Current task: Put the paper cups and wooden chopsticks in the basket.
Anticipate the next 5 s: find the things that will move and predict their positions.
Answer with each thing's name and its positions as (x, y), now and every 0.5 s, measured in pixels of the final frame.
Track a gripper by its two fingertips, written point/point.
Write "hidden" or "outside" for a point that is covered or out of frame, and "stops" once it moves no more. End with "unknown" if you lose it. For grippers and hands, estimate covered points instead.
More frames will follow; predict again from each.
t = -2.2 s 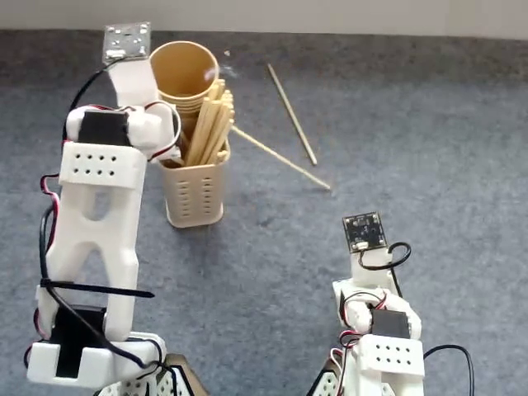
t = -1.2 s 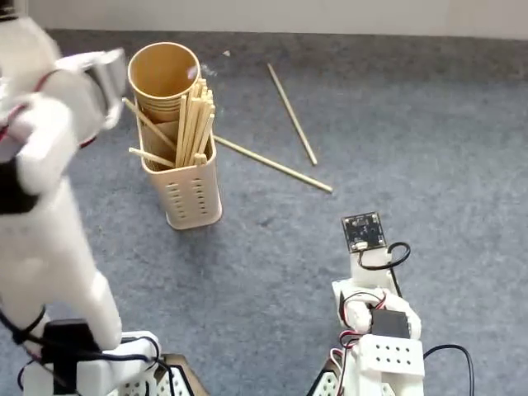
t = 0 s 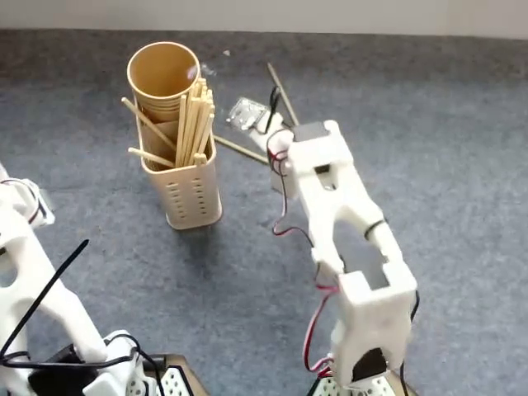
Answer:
wooden chopstick: (271, 163) (271, 163) (275, 162) (286, 170) (281, 171) (270, 170) (267, 172) (267, 172) (267, 172) (275, 147) (247, 119)
wooden chopstick: (292, 114) (292, 114) (289, 130) (280, 151) (266, 155) (260, 153) (259, 153) (259, 153) (257, 155) (264, 133) (239, 106)
right gripper: (282, 188)/(314, 150) (282, 177)/(314, 141) (280, 176)/(305, 148) (299, 192)/(313, 179) (296, 189)/(305, 181) (281, 182)/(296, 167) (271, 183)/(291, 163) (259, 181)/(282, 162) (262, 177)/(273, 167) (274, 152)/(283, 144) (249, 137)/(259, 131)

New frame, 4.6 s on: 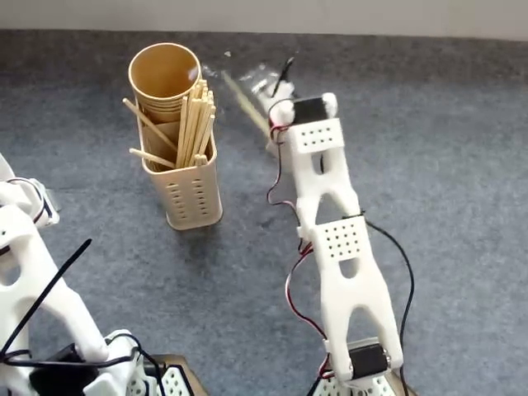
wooden chopstick: (276, 140) (240, 113) (203, 86) (180, 78) (176, 98) (172, 118) (168, 140) (163, 165) stops
wooden chopstick: (266, 127) (232, 100) (199, 74) (176, 64) (169, 78) (162, 93) (153, 103) (143, 110) stops
stack of brown paper cups: (165, 92) (165, 92) (165, 92) (168, 92) (174, 90) (181, 89) (176, 90) (165, 92) stops
left gripper: (21, 219)/(54, 209) (23, 218)/(56, 208) (25, 217)/(59, 207) (26, 216)/(60, 206) (26, 216)/(60, 206) (26, 216)/(60, 206) (16, 181)/(60, 190) (0, 124)/(59, 163) (76, 219)/(116, 212) (105, 241)/(130, 234) (114, 259)/(130, 253)
right gripper: (277, 146)/(285, 139) (241, 135)/(253, 129) (205, 124)/(220, 119) (182, 121)/(199, 116) (178, 128)/(196, 123) (174, 136)/(193, 129) (215, 134)/(250, 123) (286, 125)/(346, 107) (352, 219)/(402, 209) (343, 255)/(366, 249) (342, 263)/(358, 259)

